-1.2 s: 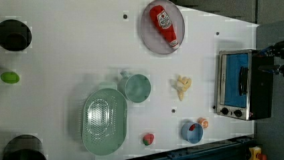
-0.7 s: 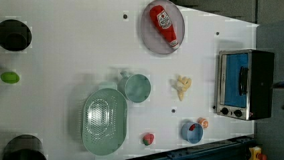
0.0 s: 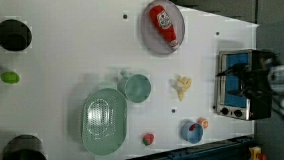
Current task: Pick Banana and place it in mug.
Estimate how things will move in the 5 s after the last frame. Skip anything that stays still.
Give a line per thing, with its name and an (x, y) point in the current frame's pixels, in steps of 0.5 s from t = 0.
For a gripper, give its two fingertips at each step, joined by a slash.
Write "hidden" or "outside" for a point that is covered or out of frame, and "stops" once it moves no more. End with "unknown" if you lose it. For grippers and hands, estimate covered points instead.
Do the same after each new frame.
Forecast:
peeled toy banana: (183, 86) (183, 86) (182, 86) (182, 86) (190, 82) (216, 81) (213, 82) (199, 85) (183, 87) (166, 88) (148, 88)
black robot gripper: (216, 76)/(226, 92) (197, 78)/(206, 94) (183, 81)/(191, 94) (172, 86)/(179, 96) (182, 84)/(187, 91) (207, 83)/(214, 90) (204, 86)/(211, 93) (189, 90)/(196, 98) (174, 91)/(182, 100) (161, 86)/(169, 98) (147, 82)/(155, 97)

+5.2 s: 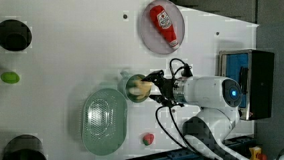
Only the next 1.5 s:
peeled toy banana: (141, 88) (135, 87) stops
black robot gripper: (141, 80)/(149, 96) (143, 81)/(153, 101) (197, 73)/(207, 95) (265, 56)/(269, 81)

